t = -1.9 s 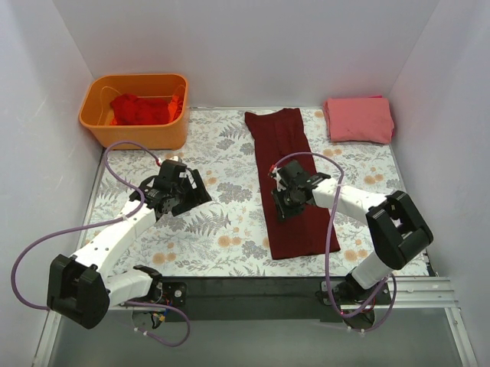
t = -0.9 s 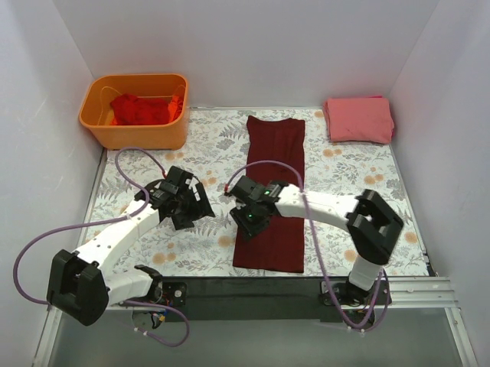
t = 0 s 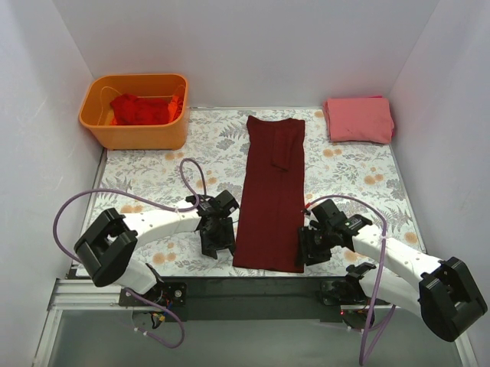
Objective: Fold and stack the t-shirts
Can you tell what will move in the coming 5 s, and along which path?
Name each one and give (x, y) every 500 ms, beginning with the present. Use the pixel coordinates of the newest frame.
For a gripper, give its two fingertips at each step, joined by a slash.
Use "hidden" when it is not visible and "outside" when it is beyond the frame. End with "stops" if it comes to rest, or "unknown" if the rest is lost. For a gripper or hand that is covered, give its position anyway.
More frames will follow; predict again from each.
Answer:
dark red t-shirt: (272, 194) (272, 194) (271, 196) (268, 205) (268, 189) (268, 179) (268, 177) (268, 177) (267, 178) (263, 184) (258, 191)
robot's left gripper: (217, 258)/(233, 255) (222, 261)/(237, 258) (233, 264)/(235, 264) (225, 282)/(227, 281) (237, 217)/(238, 216) (235, 189)/(236, 189) (235, 186)/(239, 185) (235, 182)/(246, 179) (243, 212)/(250, 211) (238, 224)/(245, 222) (234, 222)/(242, 219)
robot's right gripper: (295, 264)/(305, 264) (300, 267)/(300, 267) (299, 267)/(299, 267) (300, 275)/(300, 275) (299, 219)/(299, 219) (300, 189)/(300, 189) (298, 190)/(299, 190) (295, 177)/(298, 177) (272, 201)/(272, 201) (276, 165)/(276, 165) (274, 199)/(275, 199)

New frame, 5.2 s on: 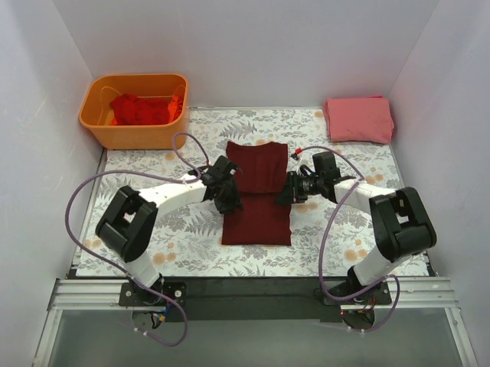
dark red t-shirt: (256, 193) (256, 188) (255, 183) (252, 188) (247, 195) (247, 194) (244, 191) (243, 191) stops
robot's left gripper: (235, 212)/(242, 209) (237, 186)/(243, 183) (227, 192)/(235, 188) (220, 226)/(226, 223) (225, 200)/(232, 195) (225, 162)/(230, 159) (221, 158)/(227, 155) (216, 161)/(221, 158) (215, 166)/(218, 164) (202, 159)/(219, 150) (198, 218)/(219, 210)
robot's right gripper: (273, 202)/(274, 202) (275, 182)/(276, 182) (274, 199)/(275, 199) (282, 228)/(283, 229) (277, 182)/(279, 182) (271, 151)/(272, 153) (277, 158)/(279, 160) (264, 156)/(266, 158) (265, 171)/(266, 171) (273, 170)/(277, 172) (273, 226)/(283, 224)

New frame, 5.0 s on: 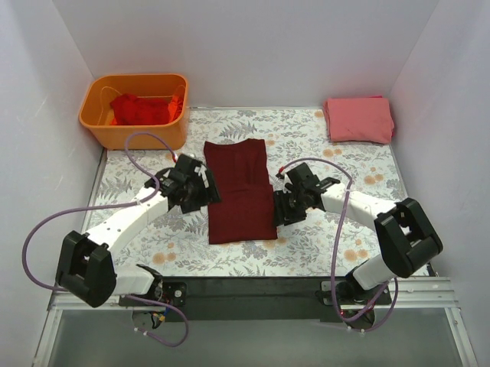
dark red t-shirt: (240, 191) (240, 191) (240, 191) (240, 191) (240, 191) (240, 191) (240, 191) (242, 202) (248, 223) (251, 214) (254, 219)
robot's left gripper: (200, 207)/(220, 200) (193, 235)/(213, 227) (193, 238)/(213, 230) (193, 240)/(213, 232) (194, 243)/(215, 237) (205, 243)/(215, 241) (207, 245)/(217, 243) (212, 251)/(214, 250) (213, 275)/(215, 274) (220, 228)/(222, 227) (222, 250)/(224, 250)
robot's right gripper: (273, 225)/(283, 223) (269, 239)/(278, 236) (270, 237)/(280, 234) (270, 235)/(278, 233) (274, 235)/(274, 235) (273, 235)/(273, 235) (273, 235)/(273, 235) (271, 243)/(271, 243) (284, 270)/(284, 270) (280, 221)/(280, 221) (288, 248)/(288, 248)

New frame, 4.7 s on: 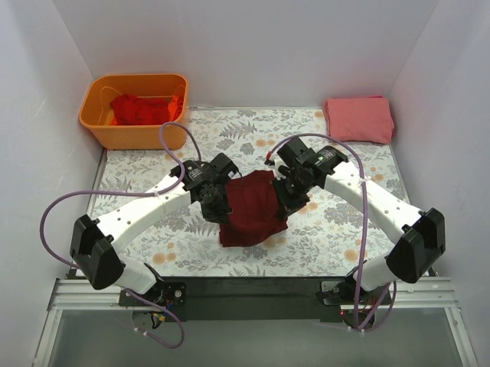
dark red t-shirt: (253, 209) (254, 226) (256, 230) (256, 222) (258, 218) (261, 216) (264, 216) (266, 216) (267, 216) (269, 212) (271, 206)
robot's left gripper: (225, 223)/(227, 223) (221, 264)/(224, 264) (222, 231)/(224, 231) (217, 204)/(219, 203) (219, 202)/(222, 201) (223, 187)/(226, 186) (221, 194)/(234, 188) (220, 191)/(235, 186) (237, 194)/(243, 194) (251, 188)/(256, 186) (246, 186)/(255, 182)
robot's right gripper: (280, 219)/(280, 219) (289, 261)/(289, 261) (285, 228)/(285, 228) (285, 198)/(285, 198) (281, 195)/(281, 195) (288, 193)/(288, 193) (294, 205)/(294, 205) (299, 198)/(303, 198) (281, 199)/(284, 199) (287, 192)/(289, 193) (291, 176)/(294, 179)

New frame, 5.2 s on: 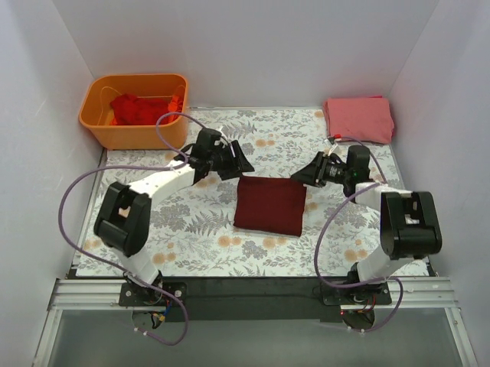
robot's left gripper: (243, 175)/(254, 170) (242, 227)/(246, 225) (237, 224)/(242, 221) (237, 225)/(240, 223) (235, 222)/(239, 219) (239, 216)/(243, 213) (248, 204)/(263, 202) (280, 228)/(293, 238) (290, 231)/(300, 241) (296, 233)/(305, 243) (297, 233)/(299, 235)
robot's right gripper: (290, 176)/(293, 178) (284, 227)/(287, 231) (280, 216)/(283, 219) (252, 224)/(256, 228) (263, 211)/(266, 214) (284, 213)/(287, 217) (302, 189)/(312, 192) (327, 205)/(348, 214) (328, 216)/(348, 227) (328, 216)/(348, 227) (324, 216)/(342, 226)

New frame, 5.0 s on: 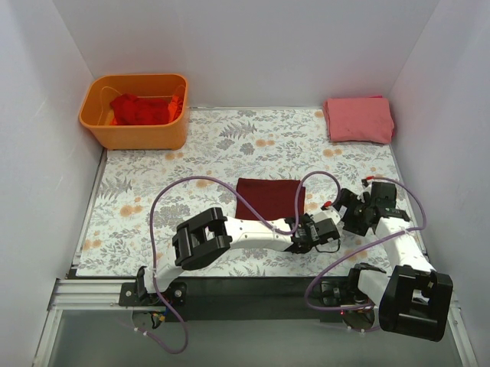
dark red t-shirt: (269, 209) (269, 209) (269, 209) (270, 202) (294, 174) (322, 144) (347, 116) (351, 114) (356, 112) (361, 115) (363, 118)
robot's left gripper: (297, 233)/(299, 235) (297, 228)/(298, 230) (297, 227)/(298, 228) (292, 219)/(301, 224) (220, 176)/(244, 174) (194, 213)/(216, 207) (197, 217)/(219, 211) stops
robot's right gripper: (324, 216)/(342, 226) (307, 210)/(317, 222) (289, 210)/(297, 219) (293, 206)/(293, 206) (310, 156)/(310, 156) (335, 119)/(335, 119) (363, 113)/(363, 113) (373, 112)/(373, 112) (382, 114)/(382, 114) (390, 120)/(390, 120) (395, 118)/(408, 121)

